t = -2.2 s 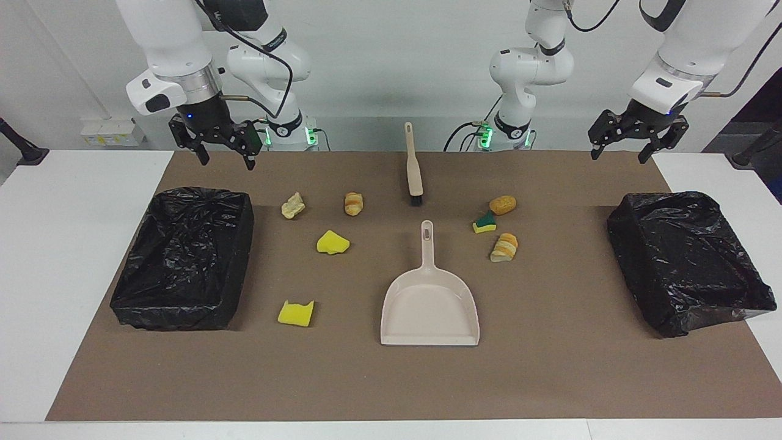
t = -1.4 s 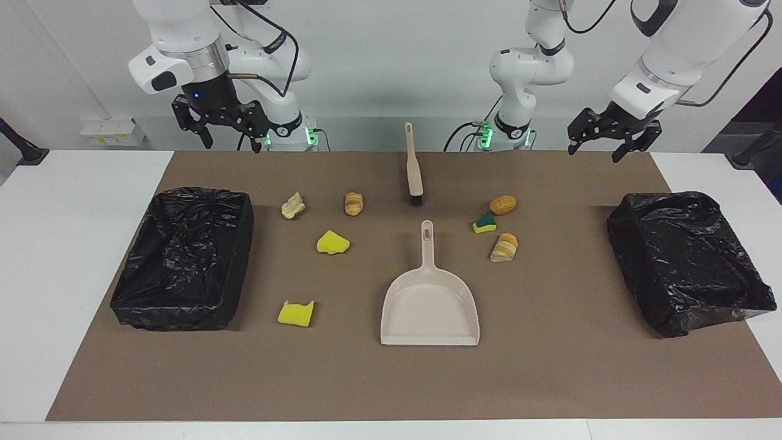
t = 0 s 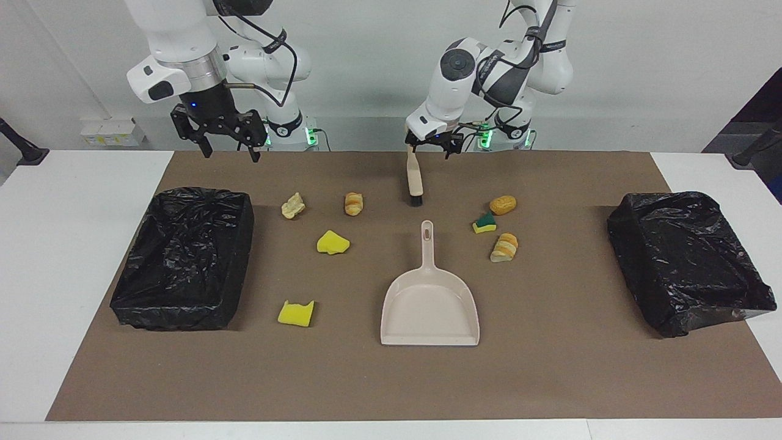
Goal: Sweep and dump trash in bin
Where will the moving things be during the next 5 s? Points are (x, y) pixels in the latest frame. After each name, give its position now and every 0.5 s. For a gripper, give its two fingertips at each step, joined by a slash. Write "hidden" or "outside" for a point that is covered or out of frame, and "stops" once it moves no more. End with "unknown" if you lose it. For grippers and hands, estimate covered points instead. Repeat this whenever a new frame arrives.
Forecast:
beige dustpan: (429, 299) (429, 299) (429, 299) (429, 299) (429, 299) (429, 299) (429, 300) (430, 300) (428, 291) (425, 278) (417, 262)
beige hand brush: (413, 167) (413, 167) hidden hidden hidden hidden (483, 177) (513, 194) (531, 210) stops
striped croissant piece: (503, 247) (503, 247) (503, 247) (503, 247) (503, 247) (503, 247) (503, 247) (503, 247) (503, 247) (503, 247) (488, 245)
robot's left gripper: (415, 151)/(445, 157) (397, 146)/(424, 150) (399, 146)/(414, 148) (404, 148)/(412, 149) (416, 139)/(424, 139) (440, 140)/(448, 139) (469, 154)/(477, 153) (508, 173)/(517, 172) (530, 188)/(539, 189) (527, 188)/(536, 190) (515, 183)/(523, 187)
robot's right gripper: (210, 154)/(254, 159) (278, 191)/(321, 195) (362, 220)/(402, 223) (398, 242)/(436, 245) (418, 246)/(453, 248) (414, 248)/(445, 249) (420, 249)/(437, 249) (422, 248)/(434, 248) (402, 227)/(414, 225) (378, 230)/(387, 224) (370, 229)/(375, 220)

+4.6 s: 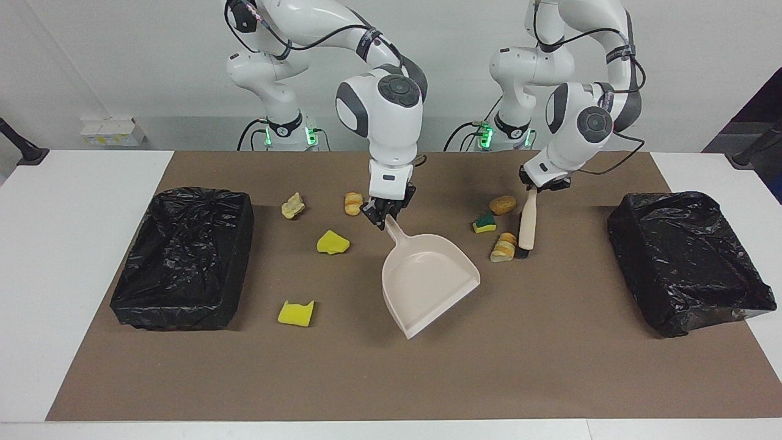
beige dustpan: (424, 276) (414, 257) (406, 242) (404, 238) (403, 240) (405, 241) (408, 242) (407, 243) (402, 242) stops
beige hand brush: (528, 220) (527, 212) (527, 202) (526, 186) (500, 189) (486, 201) (466, 203) (444, 203) (478, 215) (480, 235) (455, 231)
brown potato: (502, 204) (499, 203) (497, 202) (497, 202) (491, 204) (477, 213) (450, 218) (421, 221) (415, 222) stops
green and yellow sponge piece: (485, 224) (479, 221) (475, 219) (475, 219) (473, 220) (462, 225) (440, 232) (416, 241) (409, 240) (409, 239) (402, 236)
striped croissant piece: (503, 247) (482, 244) (467, 242) (467, 242) (466, 243) (463, 246) (459, 248) (448, 254) (456, 269) (458, 273) (432, 258)
robot's left gripper: (523, 187)/(532, 190) (518, 182)/(526, 187) (523, 172)/(531, 171) (504, 161)/(512, 157) (473, 171)/(479, 167) (461, 181)/(468, 179) (433, 179)/(440, 179) (421, 174)/(429, 174) (467, 186)/(475, 185) (473, 210)/(481, 210) (452, 202)/(460, 204)
robot's right gripper: (376, 231)/(384, 224) (367, 230)/(371, 221) (356, 235)/(357, 224) (357, 240)/(355, 230) (353, 242)/(352, 233) (360, 238)/(361, 229) (360, 238)/(361, 229) (360, 237)/(361, 228) (354, 232)/(356, 223) stops

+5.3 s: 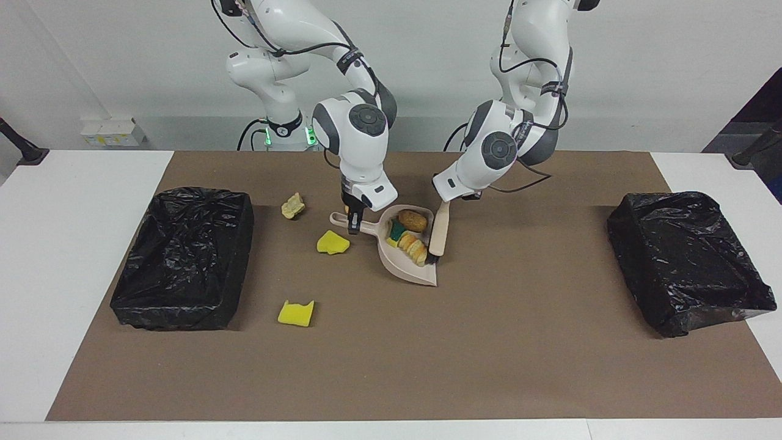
beige dustpan: (401, 241) (395, 242) (389, 242) (359, 237) (335, 236) (311, 235) (219, 218) (175, 202) (163, 223) (155, 229) (144, 228)
beige hand brush: (440, 224) (477, 231) (484, 227) (440, 190) (436, 188) stops
brown potato: (412, 220) (406, 220) (399, 220) (374, 215) (353, 213) (332, 212) (245, 194) (201, 181) (204, 204) (218, 215) (231, 219)
green and yellow sponge piece: (396, 233) (390, 233) (384, 235) (355, 230) (332, 228) (309, 226) (217, 209) (172, 193) (170, 212) (173, 223) (179, 232)
striped croissant piece: (413, 248) (409, 248) (403, 248) (376, 245) (352, 243) (329, 241) (237, 223) (193, 207) (190, 231) (209, 239) (229, 240)
robot's left gripper: (443, 195)/(451, 197) (467, 203)/(476, 203) (459, 186)/(468, 185) (428, 166)/(436, 165) (423, 166)/(431, 165) (421, 172)/(445, 170) (453, 201)/(484, 199) (519, 209)/(553, 209) (571, 193)/(609, 193) (600, 179)/(638, 178) (600, 178)/(640, 178)
robot's right gripper: (353, 234)/(354, 224) (348, 238)/(348, 229) (329, 242)/(329, 232) (303, 234)/(305, 224) (273, 230)/(276, 220) (216, 225)/(221, 214) (152, 213)/(158, 203) (95, 192)/(101, 182) (91, 200)/(98, 190) (87, 204)/(94, 193) (74, 192)/(80, 181)

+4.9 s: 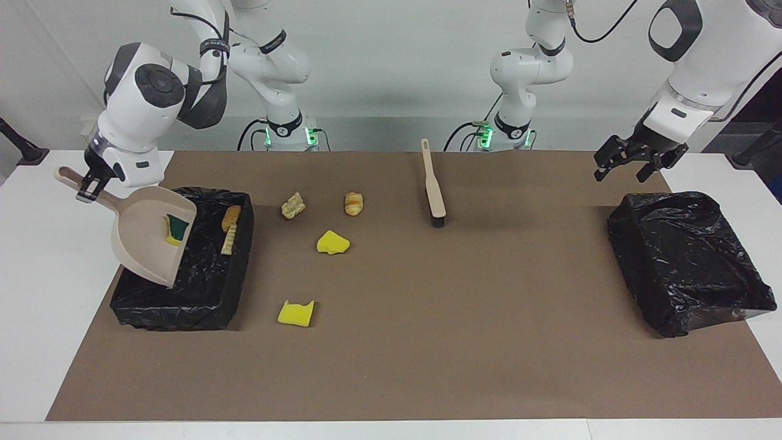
beige dustpan: (145, 229) (135, 224) (122, 218) (176, 232) (266, 264) (326, 286) (386, 294) (434, 299) (443, 295) stops
green and yellow sponge piece: (175, 230) (199, 241) stops
robot's left gripper: (600, 178)/(639, 178) (599, 177)/(639, 178) (598, 174)/(638, 175) (598, 173)/(639, 174) (599, 173)/(639, 174) (599, 173)/(639, 174) (599, 174)/(639, 174) (599, 174)/(639, 174) (597, 174)/(637, 175) (596, 174)/(635, 175) (586, 188)/(626, 189)
robot's right gripper: (76, 195)/(82, 184) (74, 184)/(81, 173) (65, 170)/(74, 160) (141, 185)/(152, 177) (215, 197)/(229, 193) (310, 220)/(324, 218) (377, 233)/(390, 234) (428, 241)/(439, 241) (434, 239)/(446, 239) (432, 240)/(443, 240) (421, 241)/(450, 238)

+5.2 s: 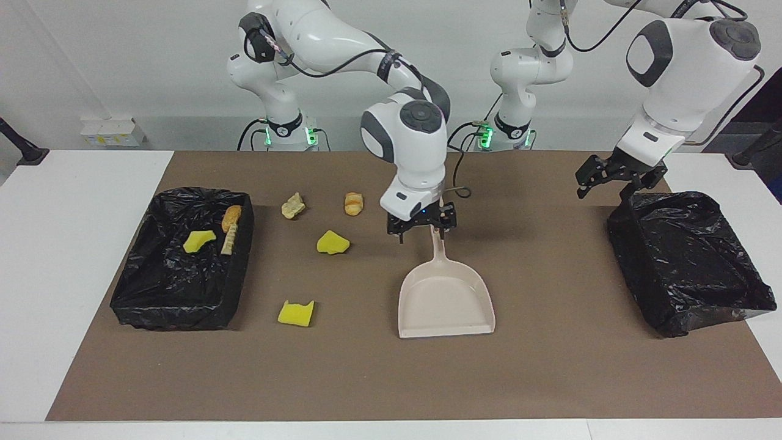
beige dustpan: (445, 293) (445, 293) (445, 293) (445, 293) (445, 293) (444, 293) (452, 296) (493, 311) (530, 322) (552, 324) (541, 307)
robot's left gripper: (581, 196)/(621, 198) (524, 236)/(562, 241) (450, 246)/(485, 247) (420, 238)/(452, 240) (425, 244)/(450, 244) (428, 242)/(444, 243) (434, 241)/(445, 241) (478, 254)/(489, 254) (539, 265)/(551, 267) (566, 267)/(579, 274) (584, 261)/(593, 271)
robot's right gripper: (402, 241)/(439, 238) (294, 215)/(336, 218) (218, 162)/(262, 167) (211, 151)/(255, 156) (213, 153)/(257, 157) (215, 153)/(259, 157) (232, 148)/(276, 151) (280, 141)/(321, 143) (369, 146)/(401, 147) (408, 158)/(435, 158) (416, 164)/(440, 163)

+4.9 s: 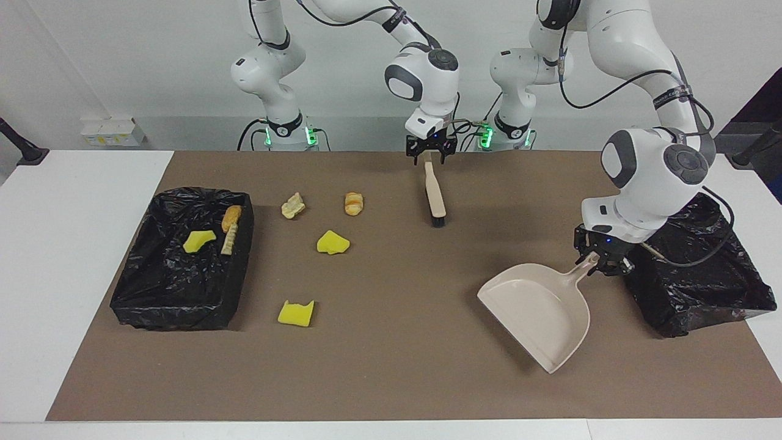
beige dustpan: (541, 309) (539, 293) (536, 287) (513, 275) (470, 254) (453, 243) (437, 226) (431, 220) (434, 225) (440, 247) (435, 249)
beige hand brush: (433, 187) (433, 187) (427, 187) (394, 183) (343, 170) (312, 176) (300, 191) (325, 212) (338, 215) (325, 229) (315, 233)
pale lumpy food scrap: (292, 205) (292, 205) (292, 205) (292, 205) (292, 205) (292, 206) (297, 212) (324, 236) (343, 241) stops
yellow sponge piece: (332, 243) (332, 243) (332, 243) (332, 243) (332, 243) (332, 243) (332, 243) (346, 251) (359, 255) stops
robot's left gripper: (583, 262)/(592, 271) (587, 259)/(595, 269) (587, 257)/(594, 267) (570, 252)/(575, 263) (521, 241)/(523, 251) (494, 218)/(496, 228) (479, 207)/(482, 215) (472, 199)/(475, 207) (477, 204)/(481, 212) (484, 223)/(488, 232) (479, 227)/(483, 236)
robot's right gripper: (416, 164)/(441, 163) (418, 163)/(436, 162) (423, 163)/(431, 163) (404, 157)/(412, 159) (364, 140)/(371, 145) (320, 149)/(326, 155) (322, 163)/(328, 168) (344, 187)/(351, 192) (350, 180)/(358, 183) (329, 193)/(338, 195) (317, 198)/(326, 200)

